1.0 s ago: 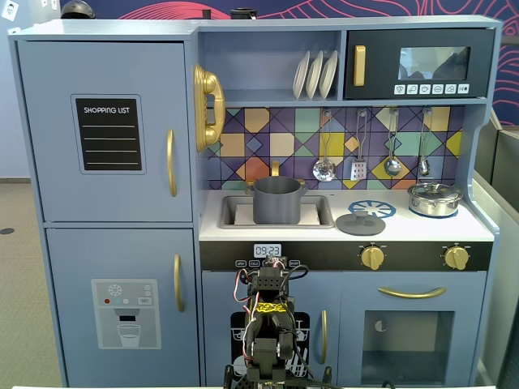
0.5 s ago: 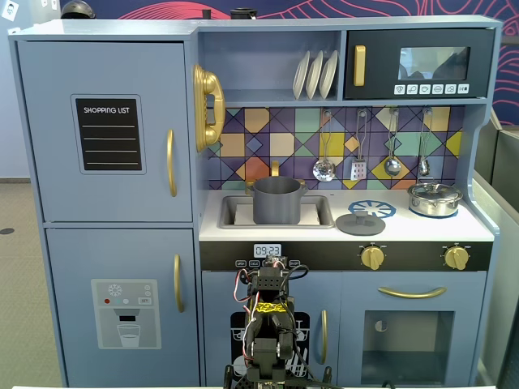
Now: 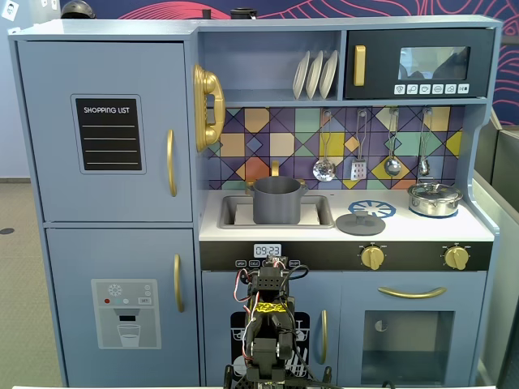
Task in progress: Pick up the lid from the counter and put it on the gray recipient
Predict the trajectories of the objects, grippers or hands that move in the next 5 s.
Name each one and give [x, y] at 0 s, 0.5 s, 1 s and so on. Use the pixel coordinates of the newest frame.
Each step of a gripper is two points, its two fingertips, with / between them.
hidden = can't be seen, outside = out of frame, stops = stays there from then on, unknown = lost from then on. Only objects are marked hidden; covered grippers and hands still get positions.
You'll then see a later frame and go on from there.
gray pot lid: [361, 223] [361, 223] [361, 223] [361, 223] [361, 223] [361, 223] [361, 223] [350, 212] [320, 184] [301, 175] [290, 178]
black robot gripper: [272, 280]/[278, 280] [278, 279]/[284, 279] [309, 249]/[315, 250] [339, 229]/[359, 232] [350, 217]/[371, 222] [356, 215]/[376, 219] [358, 215]/[371, 217] [347, 204]/[355, 205] [317, 175]/[325, 177] [298, 166]/[306, 167] [286, 169]/[295, 170]

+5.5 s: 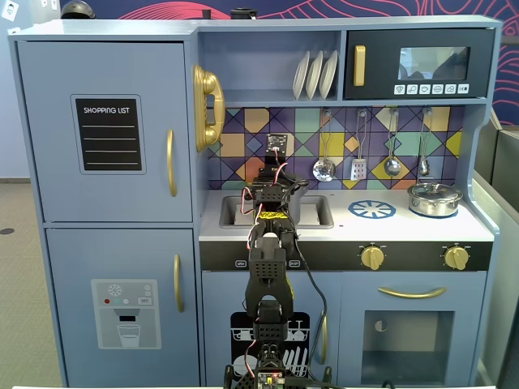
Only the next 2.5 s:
black robot gripper: [274, 173]/[283, 173] [273, 174]/[286, 175] [268, 182]/[283, 183] [265, 235]/[277, 236] [266, 258]/[276, 258] [268, 273]/[276, 274]

